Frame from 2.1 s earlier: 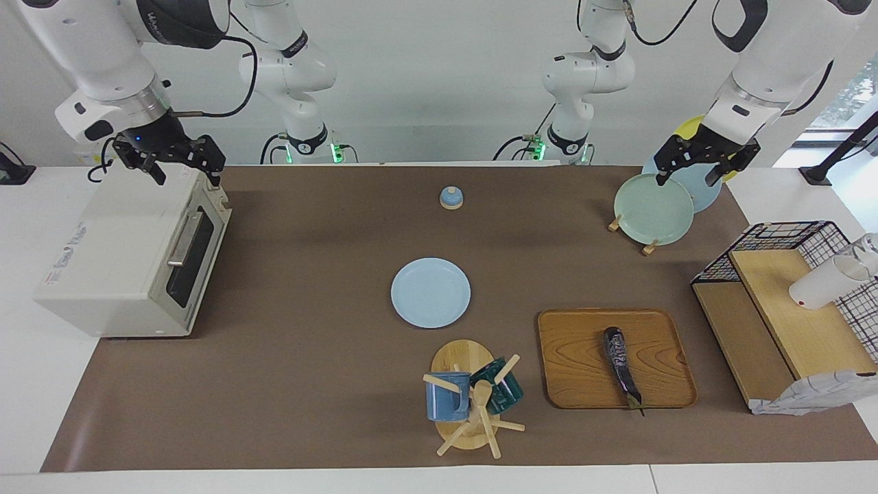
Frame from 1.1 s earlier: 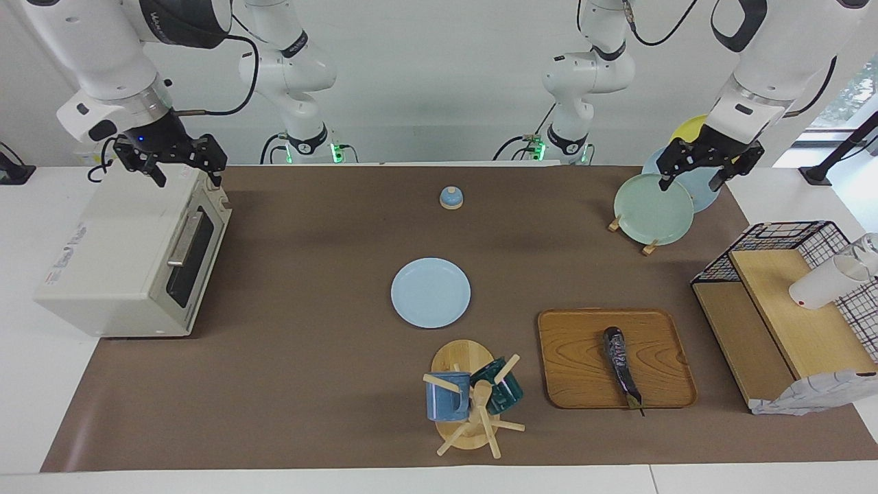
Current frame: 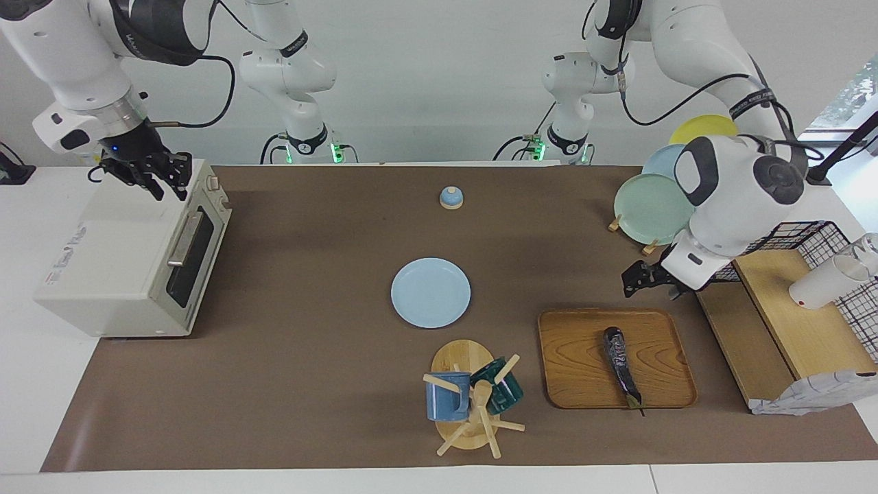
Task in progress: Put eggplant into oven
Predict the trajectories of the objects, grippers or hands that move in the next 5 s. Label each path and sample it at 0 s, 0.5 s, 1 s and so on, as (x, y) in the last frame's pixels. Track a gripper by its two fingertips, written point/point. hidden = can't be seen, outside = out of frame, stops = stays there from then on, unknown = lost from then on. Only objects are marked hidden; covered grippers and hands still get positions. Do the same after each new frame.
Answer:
dark purple eggplant: (621, 366) (621, 366) (621, 366) (621, 366) (626, 365) (588, 327) (505, 291) (453, 275) (432, 284) stops
oven door with glass window: (193, 255) (193, 255) (193, 255) (193, 255) (206, 259) (222, 267) (230, 273) (236, 277) stops
robot's left gripper: (631, 295)/(672, 296) (602, 339)/(642, 342) (598, 349)/(637, 351) (597, 349)/(629, 350) (607, 351)/(624, 352) (579, 308)/(597, 308) (476, 266)/(494, 266) (435, 258)/(451, 258) (415, 270)/(431, 269) (411, 272)/(436, 272) (436, 282)/(472, 282)
robot's right gripper: (159, 196)/(183, 197) (183, 207)/(184, 207) (188, 225)/(188, 225) (191, 237)/(191, 237) (219, 246)/(220, 246) (257, 271)/(258, 271) (269, 280)/(269, 280) (277, 290)/(277, 290) (290, 295)/(290, 295) (298, 297)/(304, 298) (337, 290)/(343, 291)

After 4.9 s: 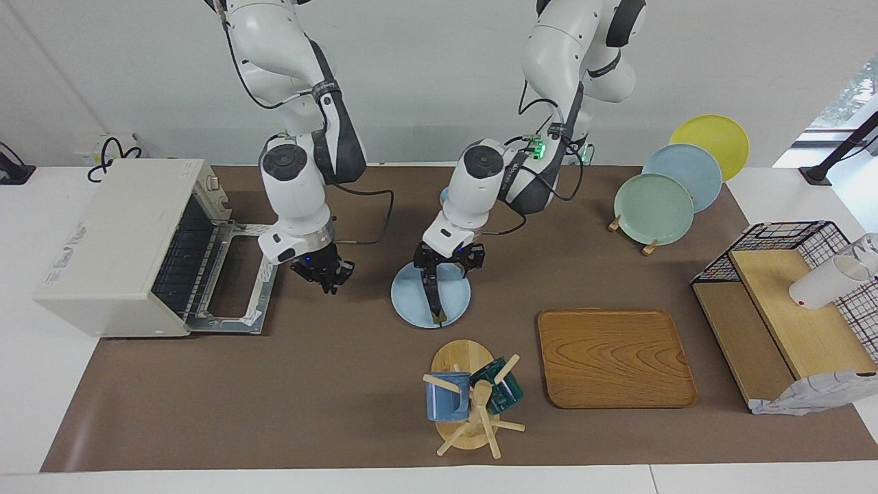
dark purple eggplant: (432, 291) (431, 290) (432, 290) (432, 290) (427, 286) (414, 278) (376, 270) (264, 260) (185, 257) (179, 255) (189, 257)
light blue plate: (431, 292) (431, 292) (431, 292) (431, 292) (426, 288) (415, 279) (377, 271) (267, 260) (191, 259) stops
robot's left gripper: (425, 279)/(461, 279) (492, 284)/(529, 285) (559, 287)/(594, 289) (624, 286)/(656, 284) (644, 289)/(660, 288) (666, 282)/(666, 282) (655, 281)/(679, 281) (649, 277)/(690, 278) (649, 252)/(692, 254) (642, 198)/(688, 201) (634, 191)/(679, 194)
robot's right gripper: (328, 291)/(334, 292) (394, 282)/(404, 282) (457, 285)/(477, 285) (457, 288)/(475, 288) (457, 285)/(468, 285) (452, 278)/(453, 278) (388, 264)/(389, 264) (269, 256)/(270, 256) (217, 255)/(218, 255) (220, 259)/(229, 260) (264, 272)/(278, 274)

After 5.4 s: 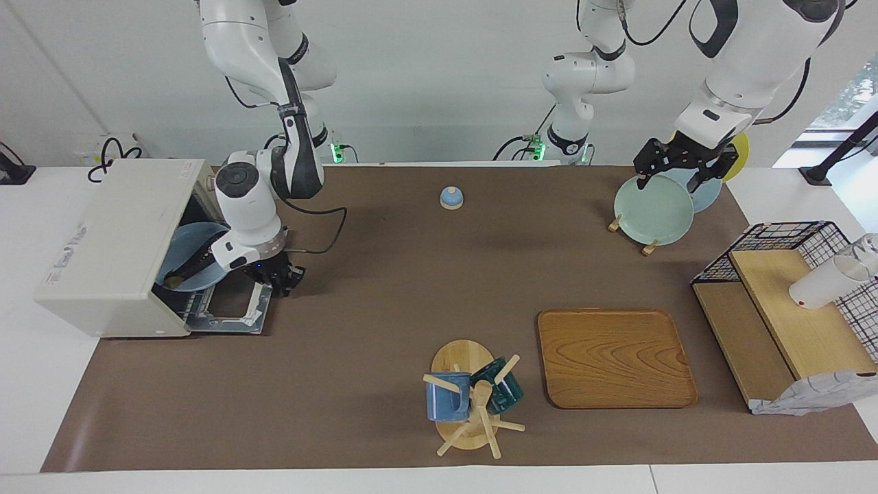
light blue plate: (193, 257) (193, 257) (182, 257) (167, 257) stops
oven door with glass window: (237, 277) (236, 277) (220, 267) (201, 258) (193, 255) stops
robot's left gripper: (642, 187)/(689, 189) (643, 187)/(690, 190) (644, 188)/(691, 190) (646, 189)/(692, 188) (656, 193)/(685, 192) (673, 195)/(674, 195) (659, 194)/(691, 193) stops
robot's right gripper: (278, 292)/(286, 293) (274, 292)/(278, 292) (256, 277)/(260, 277) (191, 252)/(196, 252) (181, 237)/(203, 237) (167, 204)/(215, 204) (167, 181)/(218, 180) (160, 185)/(210, 185) (161, 183)/(212, 183) (172, 189)/(222, 188) (172, 188)/(222, 187)

